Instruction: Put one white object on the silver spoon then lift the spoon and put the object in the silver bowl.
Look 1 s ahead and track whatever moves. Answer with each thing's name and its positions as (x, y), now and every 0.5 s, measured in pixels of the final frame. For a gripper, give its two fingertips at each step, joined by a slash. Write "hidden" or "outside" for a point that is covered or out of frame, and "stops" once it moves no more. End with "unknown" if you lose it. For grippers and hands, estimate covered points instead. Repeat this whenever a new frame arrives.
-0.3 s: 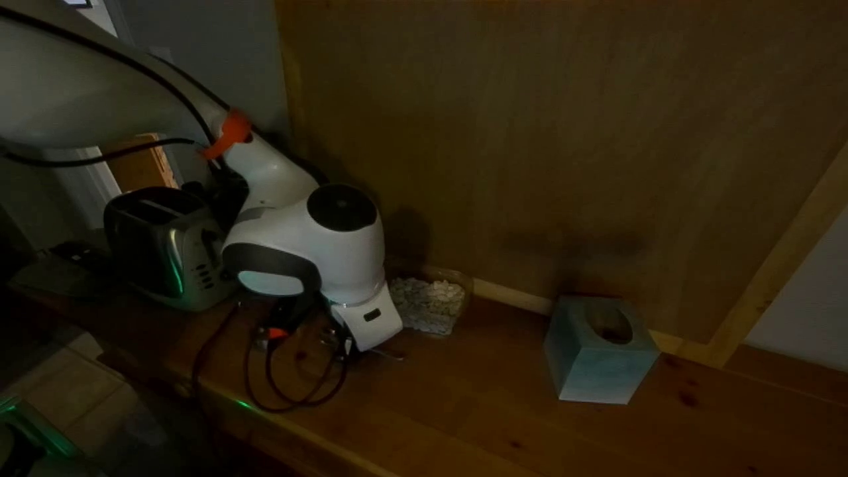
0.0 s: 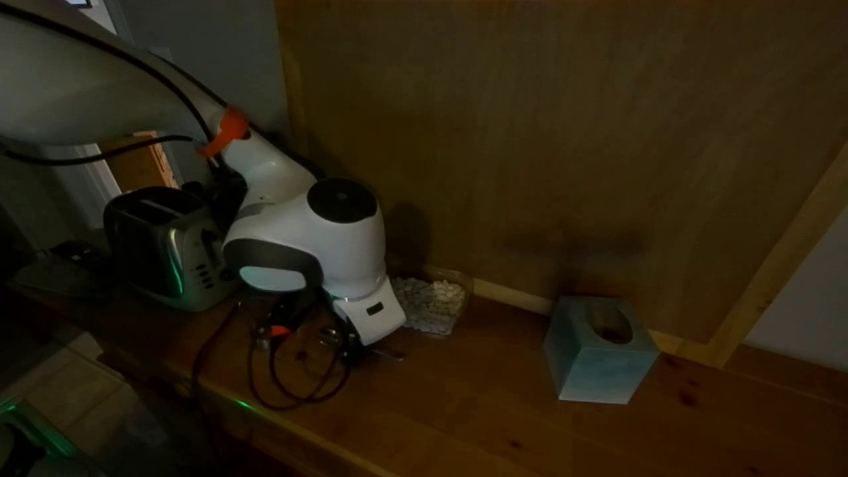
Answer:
gripper: (358, 361)/(367, 330) (367, 345)/(373, 302) (371, 316)/(367, 275)

